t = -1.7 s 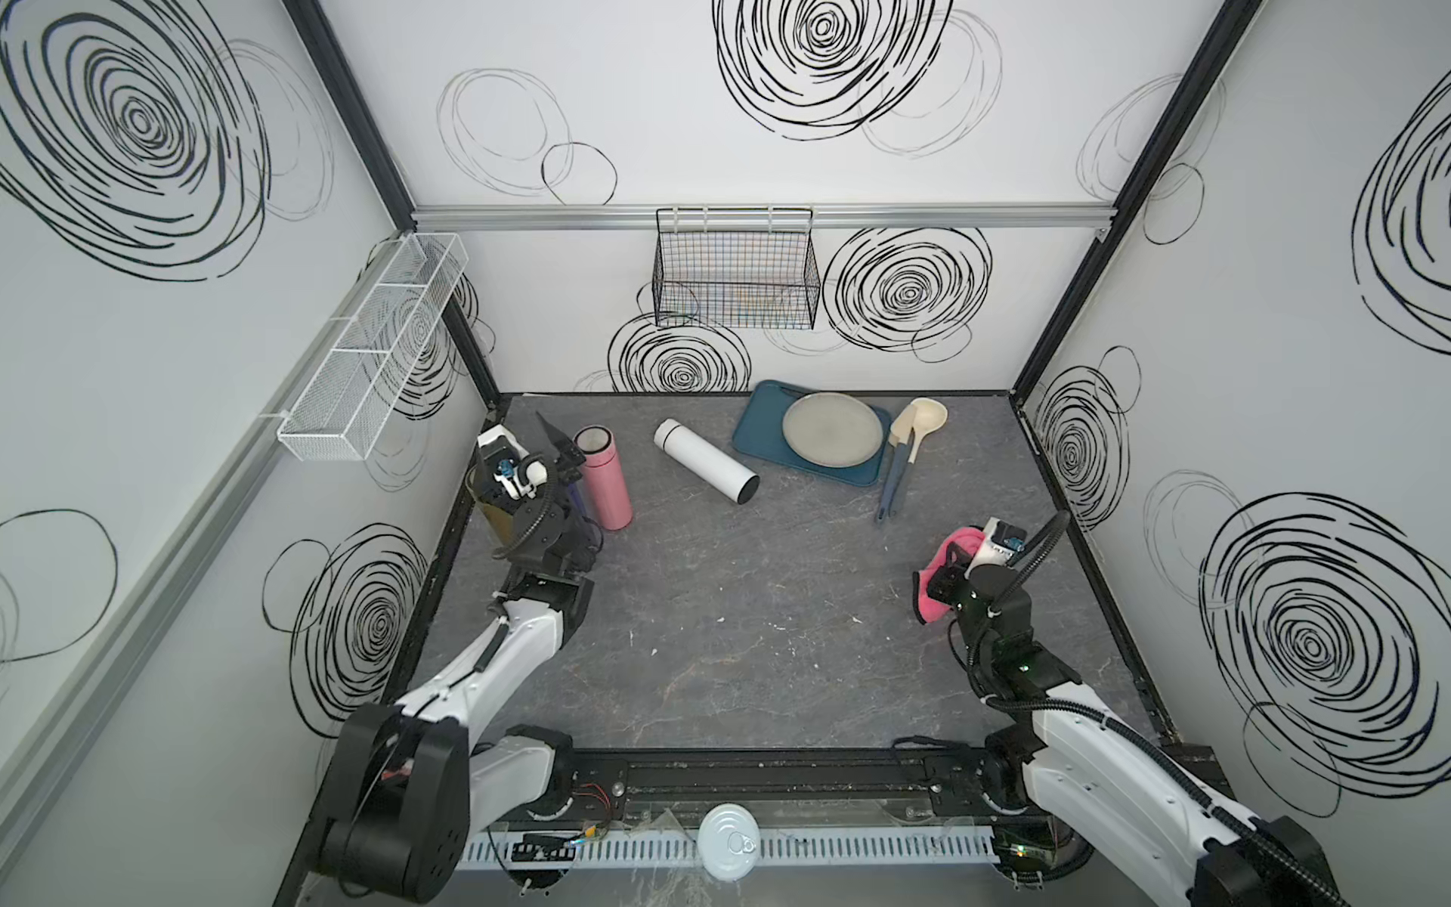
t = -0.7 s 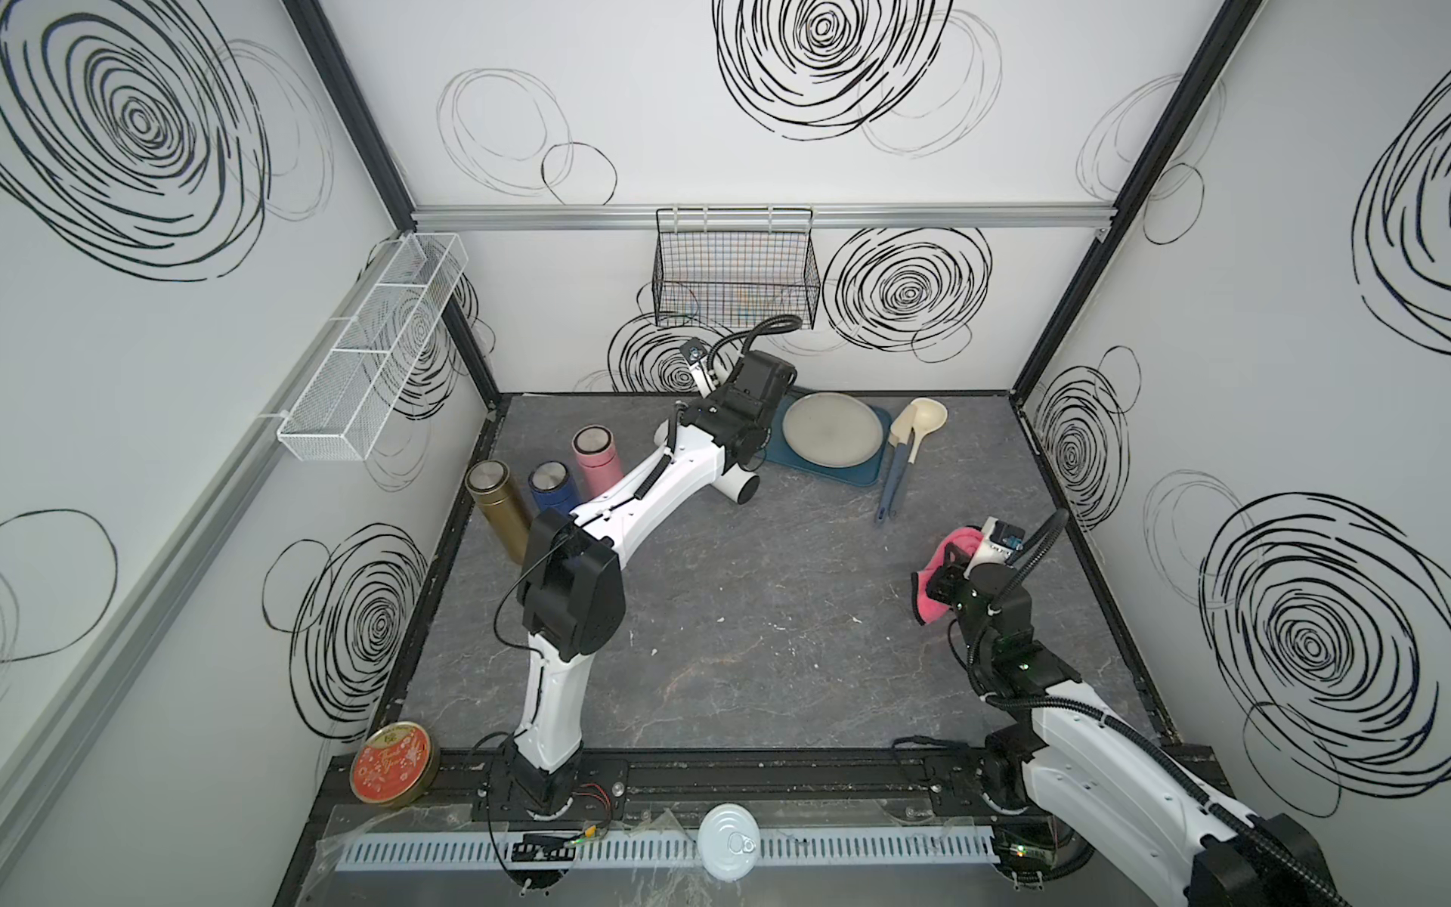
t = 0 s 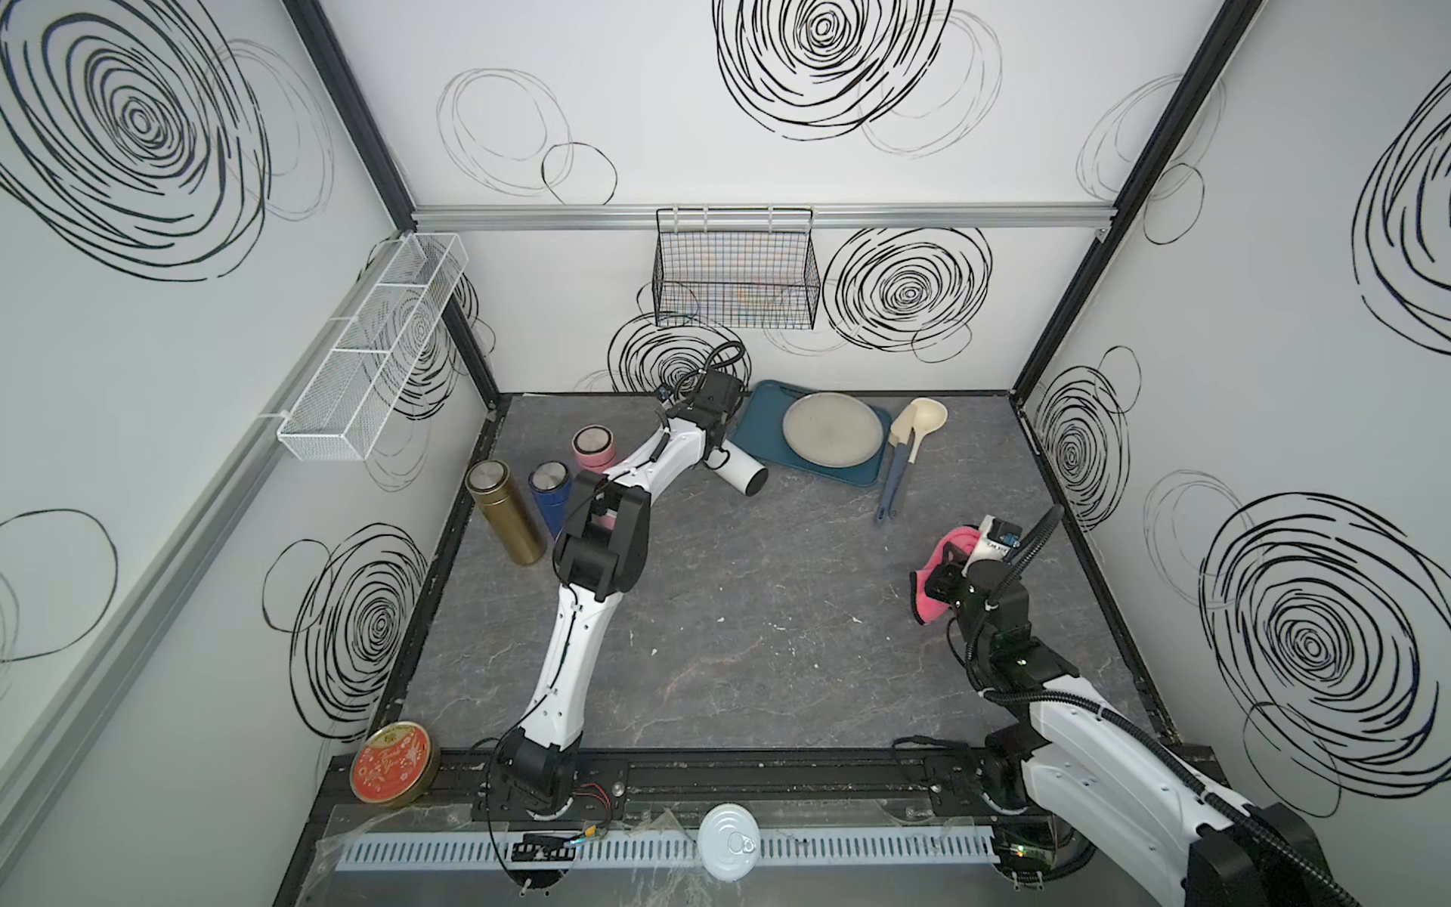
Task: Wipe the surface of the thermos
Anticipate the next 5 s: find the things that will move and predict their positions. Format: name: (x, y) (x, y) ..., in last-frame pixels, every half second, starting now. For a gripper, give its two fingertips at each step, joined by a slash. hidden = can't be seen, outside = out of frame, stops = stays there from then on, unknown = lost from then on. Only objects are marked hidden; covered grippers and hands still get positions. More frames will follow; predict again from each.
white thermos: (717, 456) (720, 453) (719, 472) (715, 507) (711, 542) (708, 554) (703, 553) (703, 546) (707, 535) (719, 568) (734, 583)
pink cloth: (945, 574) (945, 574) (945, 574) (944, 574) (943, 574) (943, 574) (943, 574) (943, 574) (943, 574) (875, 592) (819, 615)
robot's left gripper: (688, 448)/(717, 420) (693, 463)/(722, 427) (701, 462)/(721, 439) (692, 534)/(724, 521) (683, 551)/(718, 539) (680, 541)/(723, 523) (667, 526)/(709, 506) (667, 516)/(702, 499) (674, 501)/(704, 489) (731, 459)/(773, 462) (737, 510)/(772, 533)
robot's right gripper: (948, 546)/(952, 548) (947, 546)/(952, 548) (947, 546)/(951, 548) (947, 546)/(951, 548) (946, 547)/(950, 548) (944, 547)/(949, 549) (944, 547)/(949, 549) (944, 547)/(949, 549) (944, 547)/(948, 549) (908, 538)/(912, 538) (809, 610)/(812, 606)

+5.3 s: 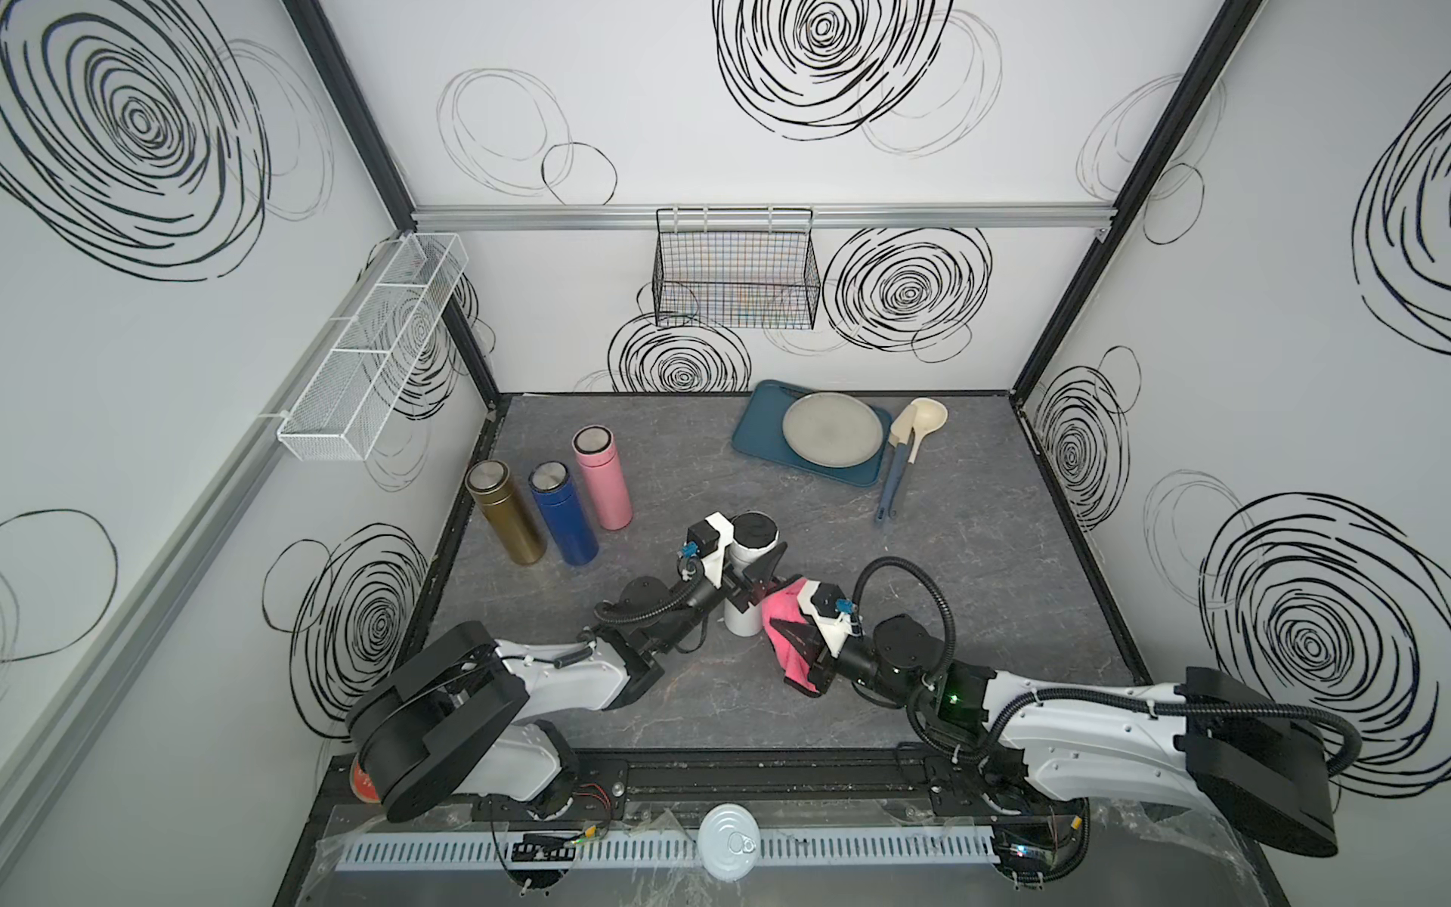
white thermos: (746, 576) (728, 608) (723, 610) (715, 607) (717, 592) (728, 567) (734, 571) (740, 574) (743, 575) (749, 583) (757, 590)
robot's left gripper: (752, 515)/(784, 543) (742, 553)/(771, 587) (727, 552)/(760, 590) (716, 549)/(750, 583) (714, 544)/(745, 570) (720, 501)/(753, 517) (731, 509)/(764, 528) (744, 515)/(775, 537) (746, 520)/(778, 546) (755, 526)/(785, 555) (764, 530)/(791, 562)
robot's right gripper: (772, 621)/(775, 616) (774, 614)/(777, 610) (792, 605)/(795, 601) (790, 607)/(794, 603) (778, 610)/(781, 605) (749, 622)/(751, 618) (754, 588)/(757, 584) (761, 594)/(765, 590) (765, 614)/(768, 610) (778, 616)/(781, 612) (782, 593)/(786, 589)

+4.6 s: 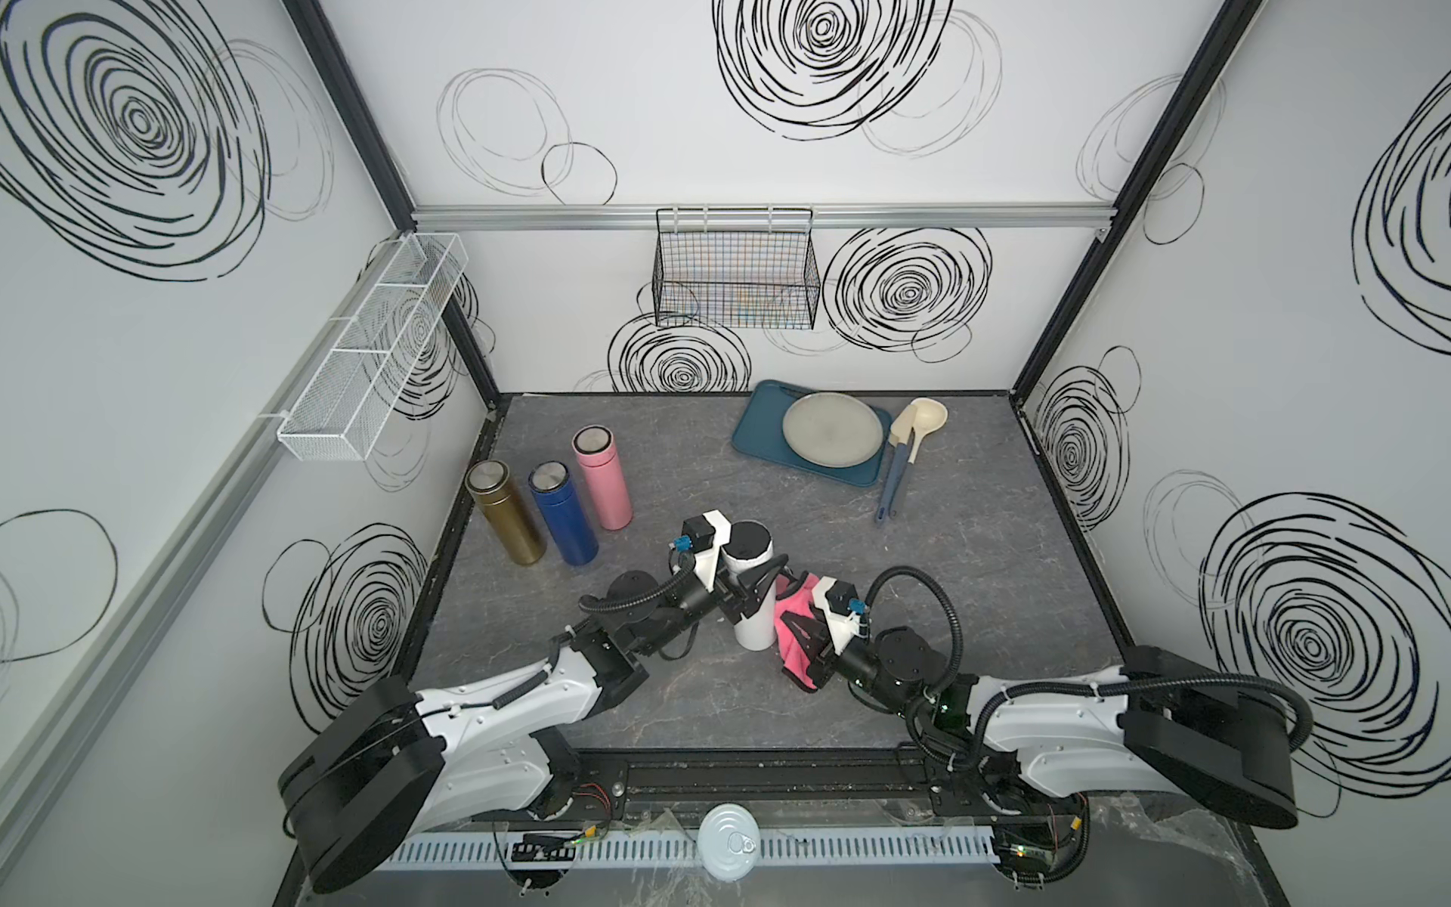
white thermos: (750, 585) (758, 591) (766, 596) (763, 594) (758, 592) (761, 604) (764, 613) (764, 615) (764, 620) stops
pink cloth: (800, 628) (804, 611) (807, 594) (803, 590) (805, 607) (801, 596) (793, 595) (782, 579) (780, 581) (784, 586) (789, 600)
robot's left gripper: (758, 527)/(787, 557) (769, 535)/(795, 568) (778, 538)/(802, 576) (775, 540)/(797, 582) (776, 544)/(794, 588) (784, 559)/(797, 607) (792, 578)/(801, 630) (789, 592)/(798, 645) stops
robot's right gripper: (779, 613)/(782, 609) (786, 607)/(789, 604) (790, 579)/(793, 576) (795, 578)/(796, 574) (783, 610)/(785, 606) (787, 584)/(789, 580) (773, 587)/(775, 583) (774, 607)/(775, 604) (768, 591)/(770, 588) (766, 582)/(767, 579) (776, 581)/(777, 578)

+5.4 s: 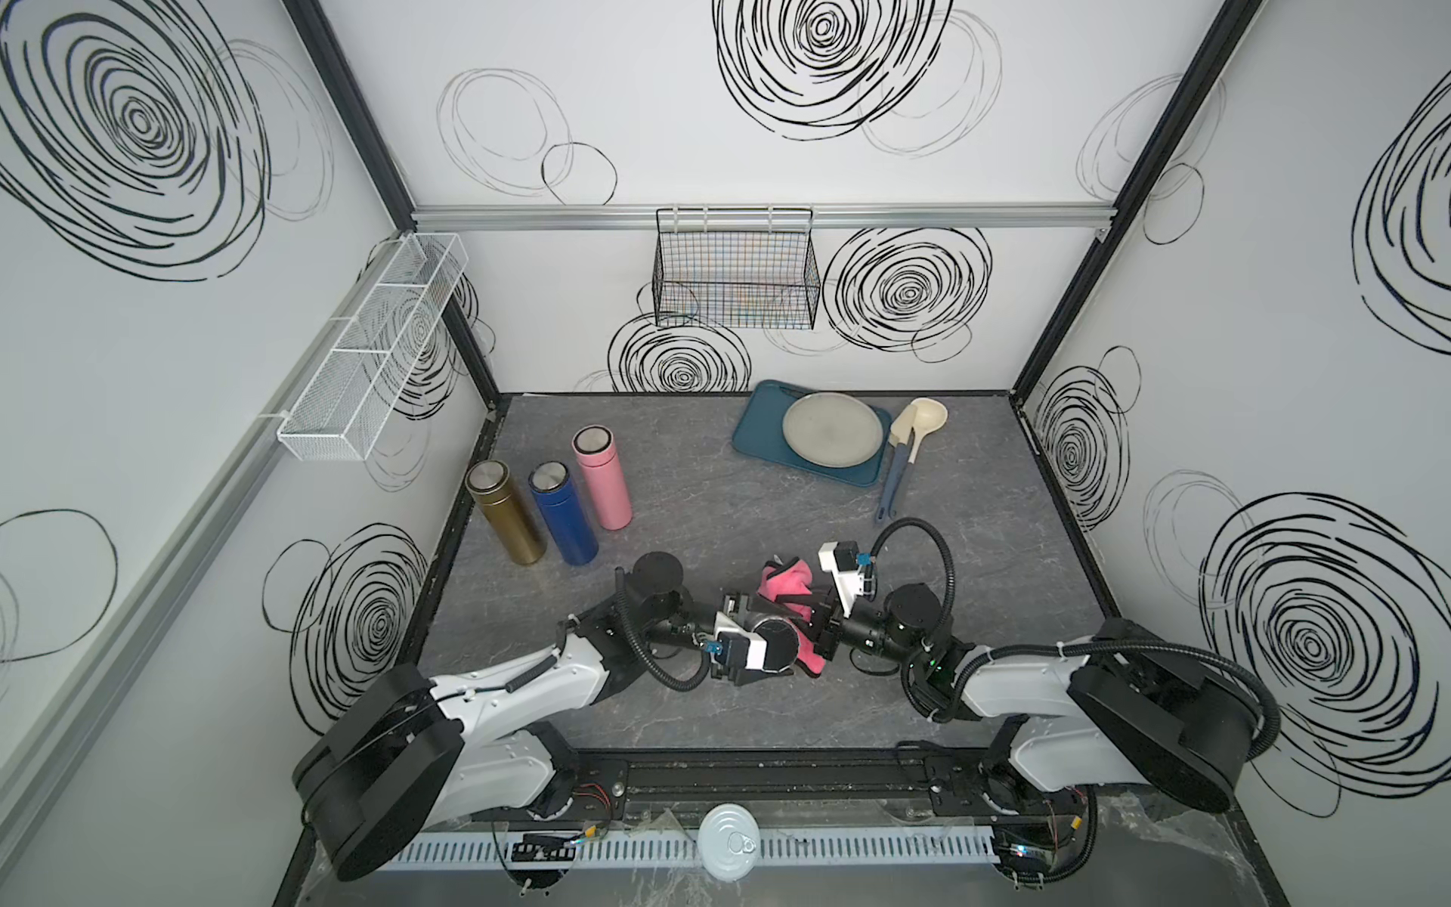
white thermos: (764, 635) (764, 635) (759, 633) (758, 638) (759, 641) (763, 638) (763, 632) (767, 604) (756, 566) (733, 531) (719, 517)
pink cloth: (791, 608) (784, 594) (782, 596) (785, 603) (786, 605) (783, 599) (775, 584) (774, 535) (772, 503) (767, 494) (753, 478)
robot's left gripper: (801, 617)/(793, 668) (803, 619)/(793, 668) (801, 633)/(788, 678) (801, 647)/(783, 689) (801, 655)/(780, 696) (805, 657)/(783, 696) (806, 657)/(783, 696) (800, 576)/(807, 623) (749, 478)/(787, 503) (692, 459)/(734, 451) (662, 455)/(700, 435)
robot's right gripper: (773, 602)/(774, 599) (770, 592)/(772, 588) (768, 603)/(769, 598) (764, 610)/(765, 605) (755, 611)/(756, 606) (763, 604)/(764, 599) (757, 600)/(758, 596) (744, 519)/(746, 514) (755, 504)/(758, 501) (741, 492)/(745, 489) (720, 469)/(724, 465)

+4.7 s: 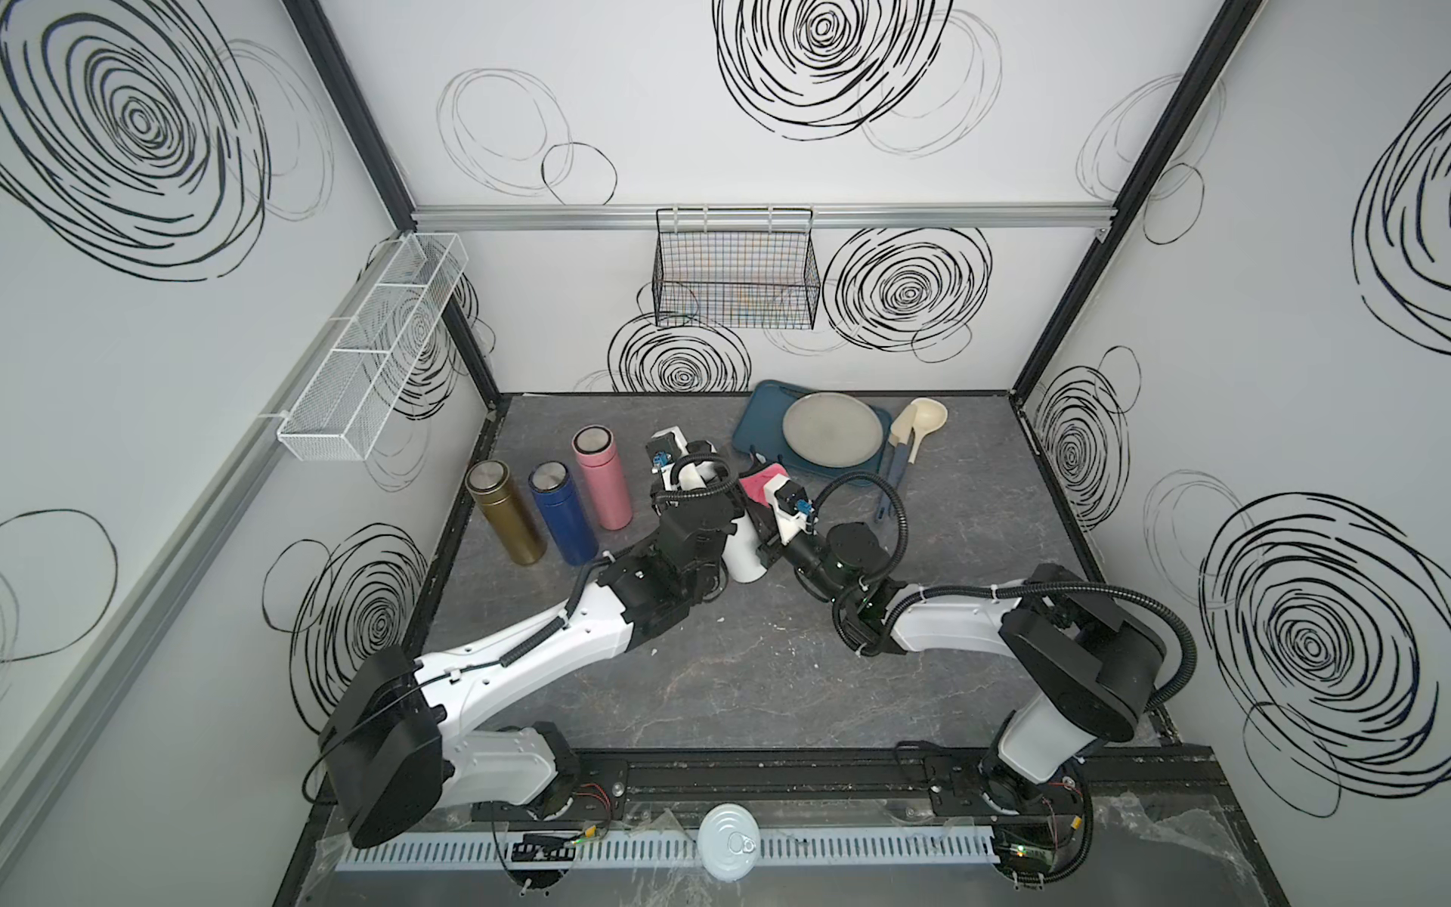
white thermos: (725, 522) (716, 514) (708, 508) (710, 506) (714, 499) (714, 502) (714, 505) (714, 508) (718, 503) (732, 493) (740, 497)
pink cloth: (766, 492) (747, 471) (731, 454) (743, 458) (763, 475) (763, 496) (761, 517) (760, 538) (754, 552) stops
robot's left gripper: (682, 461)/(723, 449) (657, 463)/(695, 443) (646, 464)/(683, 443) (651, 464)/(688, 444) (658, 457)/(692, 433) (666, 460)/(699, 436) (674, 471)/(709, 449) (669, 471)/(704, 447) (664, 472)/(693, 442) (665, 473)/(689, 439) (667, 489)/(687, 453)
robot's right gripper: (738, 495)/(742, 492) (709, 467)/(713, 464) (702, 454)/(705, 451) (707, 459)/(711, 456) (730, 475)/(734, 471) (737, 498)/(740, 494) (745, 519)/(748, 515) (734, 526)/(738, 522) (708, 532)/(712, 529) (711, 526)/(716, 523) (728, 527)/(732, 525)

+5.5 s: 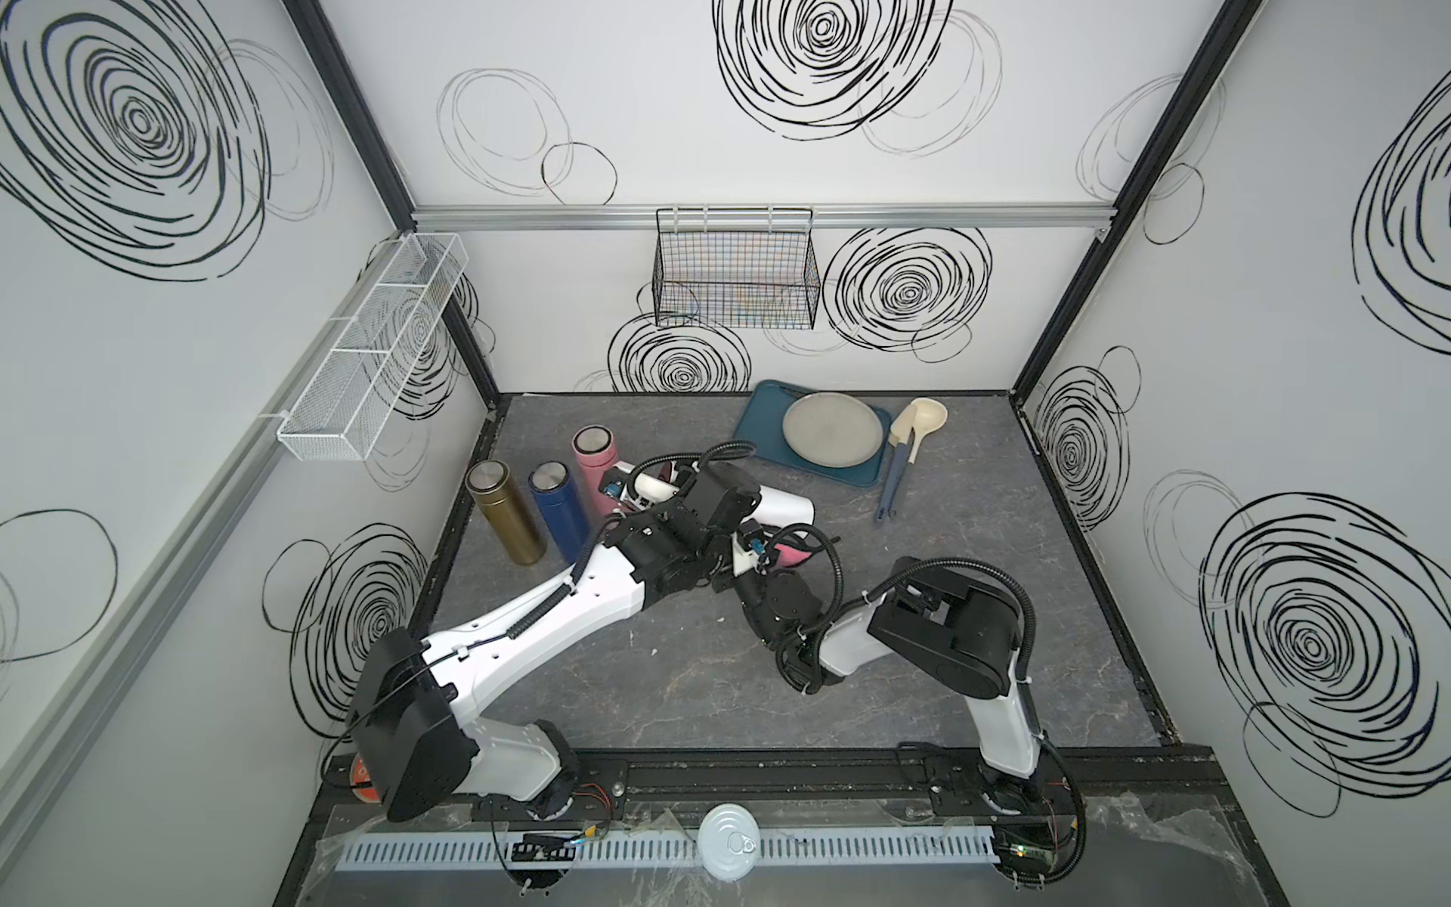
white thermos: (748, 503) (751, 505) (752, 501) (746, 506) (731, 524) (738, 524) (745, 530) (757, 557) (764, 571) (765, 577) (766, 587)
pink cloth: (773, 556) (773, 559) (771, 566) (772, 575) (778, 551) (781, 534) (790, 549) (800, 571) (807, 560) (803, 551) (792, 578)
robot's left gripper: (676, 494)/(693, 458) (680, 497)/(698, 460) (681, 475)/(705, 443) (691, 463)/(724, 444) (698, 471)/(736, 468) (719, 472)/(756, 480) (738, 471)/(771, 491) (764, 509)/(790, 544) (785, 534)/(805, 579) (772, 529)/(797, 570) (780, 540)/(804, 580)
robot's right gripper: (717, 515)/(722, 513) (716, 516)/(721, 514) (730, 525)/(734, 523) (749, 551)/(754, 548) (773, 537)/(777, 535) (768, 520)/(773, 517) (772, 521)/(776, 518) (782, 538)/(786, 536) (800, 557)/(803, 555) (787, 549)/(791, 545) (769, 578)/(772, 573)

